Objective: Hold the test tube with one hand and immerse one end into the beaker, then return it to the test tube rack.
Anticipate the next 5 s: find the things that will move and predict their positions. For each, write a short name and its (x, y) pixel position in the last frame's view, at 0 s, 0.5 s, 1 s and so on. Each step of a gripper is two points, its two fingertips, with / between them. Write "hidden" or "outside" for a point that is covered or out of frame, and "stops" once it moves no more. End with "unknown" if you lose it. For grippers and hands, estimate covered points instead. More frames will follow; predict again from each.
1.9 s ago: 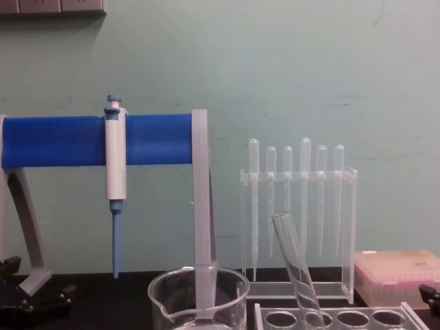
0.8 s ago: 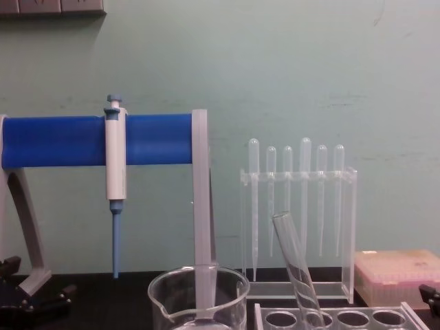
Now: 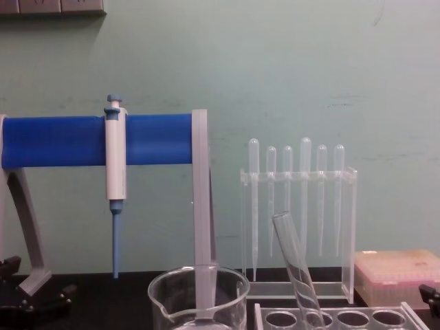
glass test tube: (308, 302) (308, 302) (308, 302) (308, 301) (309, 300) (310, 299) (311, 278) (312, 244) (314, 210) (314, 203) (314, 203)
robot's right gripper: (426, 292)/outside outside (391, 272)/(433, 231) (290, 272)/(329, 236) (259, 271)/(295, 239) (265, 269)/(282, 252) (275, 230)/(285, 223) (282, 155)/(294, 151) stops

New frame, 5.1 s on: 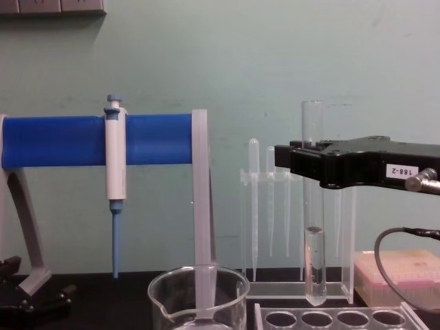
glass test tube: (314, 204) (314, 204) (314, 204) (314, 204) (314, 204) (313, 202) (310, 199) (307, 196) (221, 182) (195, 250) (196, 274)
robot's right gripper: (282, 157)/(293, 153) (282, 157)/(293, 153) (282, 157)/(293, 153) (282, 157)/(293, 153) (282, 157)/(293, 153) (282, 157)/(293, 153) (282, 157)/(293, 153) (278, 152)/(289, 148) (187, 124)/(199, 121) (164, 203)/(176, 198) (164, 245)/(176, 239)

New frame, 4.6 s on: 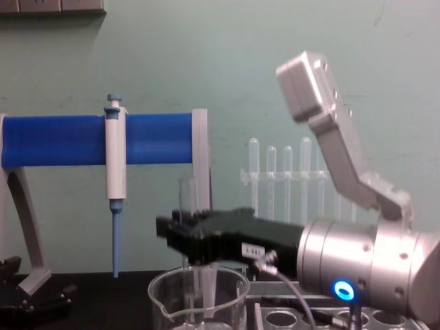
glass test tube: (192, 268) (197, 275) (201, 282) stops
robot's right gripper: (164, 223)/(175, 217) (163, 244)/(176, 237) (172, 241)/(184, 235) stops

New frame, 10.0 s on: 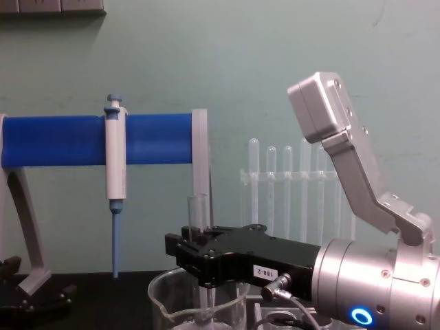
glass test tube: (202, 284) (202, 284) (202, 284) (202, 284) (202, 284) (202, 284) (201, 252) (269, 171) (303, 178) (315, 243) (312, 265)
robot's right gripper: (172, 244)/(185, 237) (172, 244)/(185, 237) (172, 244)/(185, 237) (172, 244)/(185, 237) (172, 244)/(185, 237) (172, 244)/(185, 237) (171, 203)/(183, 198) (227, 75)/(240, 72) (298, 158)/(311, 154) (281, 203)/(293, 197) (273, 248)/(285, 241)

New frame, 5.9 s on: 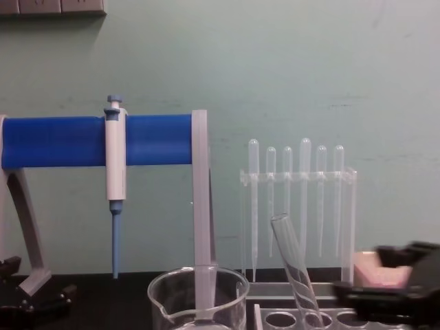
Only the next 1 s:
robot's right gripper: (343, 295)/(383, 258) outside (413, 267)/outside

